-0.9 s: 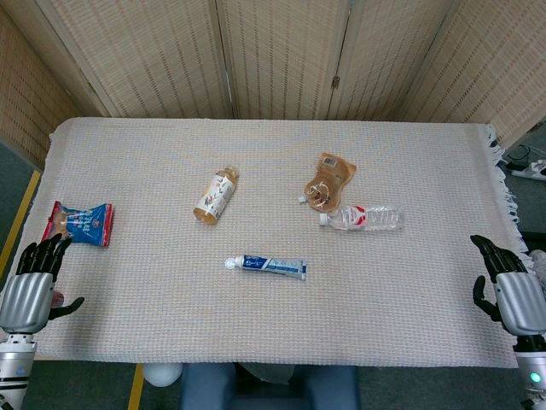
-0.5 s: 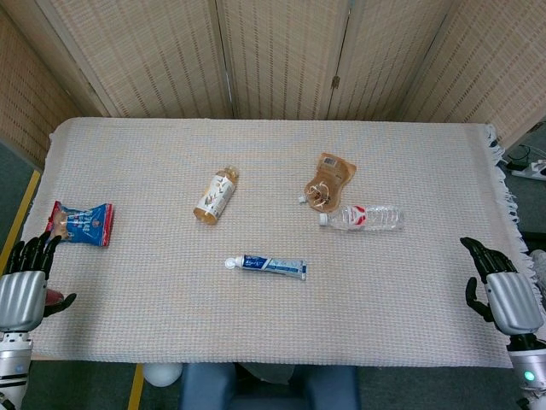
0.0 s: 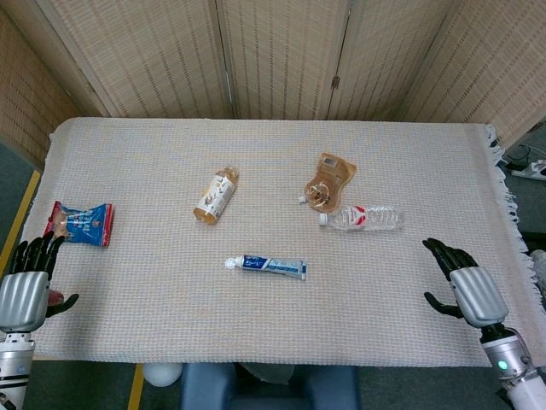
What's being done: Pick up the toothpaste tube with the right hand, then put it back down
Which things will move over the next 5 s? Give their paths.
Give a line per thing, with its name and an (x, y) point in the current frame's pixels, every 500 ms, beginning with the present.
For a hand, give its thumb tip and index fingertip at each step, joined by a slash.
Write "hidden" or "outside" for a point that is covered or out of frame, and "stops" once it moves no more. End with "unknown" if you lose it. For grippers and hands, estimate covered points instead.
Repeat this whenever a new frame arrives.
blue and white toothpaste tube: (267, 266) (267, 266) (267, 266) (267, 266) (266, 266) (262, 268) (255, 271) (245, 278) (231, 287) (223, 290) (223, 293)
left robot hand: (78, 296)/(64, 237) (78, 298)/(64, 239) (75, 302)/(61, 242) (73, 303)/(60, 244) (73, 303)/(60, 244) (77, 301)/(65, 242) (98, 294)/(88, 234) (127, 289)/(125, 230) (164, 290)/(171, 233) (183, 294)/(192, 237) (185, 294)/(195, 237)
right robot hand: (426, 294)/(423, 242) (346, 296)/(326, 249) (292, 289)/(274, 253) (276, 280)/(262, 251) (270, 276)/(261, 256) (265, 276)/(257, 260) (259, 278)/(252, 263) (250, 284)/(244, 269) (237, 293)/(231, 278) (228, 297)/(222, 281) (227, 301)/(221, 284)

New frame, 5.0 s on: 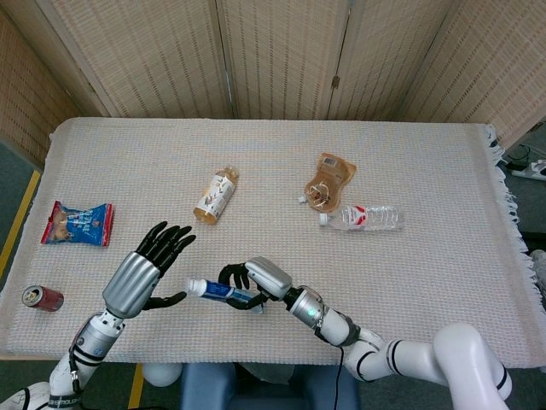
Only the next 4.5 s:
blue and white toothpaste tube: (223, 293) (223, 290) (212, 292) (205, 293) (202, 295) (209, 293) (236, 288) (257, 281) (261, 278) (261, 278)
left robot hand: (185, 294)/(195, 237) (183, 297)/(187, 233) (175, 285)/(195, 224) (191, 292)/(207, 233) (202, 298)/(217, 241) (196, 296)/(210, 240) (174, 283)/(181, 228) (158, 275)/(160, 222) (149, 272)/(141, 218) (114, 270)/(99, 215)
right robot hand: (227, 301)/(221, 284) (227, 296)/(221, 280) (214, 300)/(208, 283) (205, 299)/(200, 283) (200, 300)/(194, 284) (207, 299)/(200, 282) (235, 293)/(228, 278) (260, 284)/(244, 261) (293, 257)/(270, 231) (377, 243)/(353, 219)

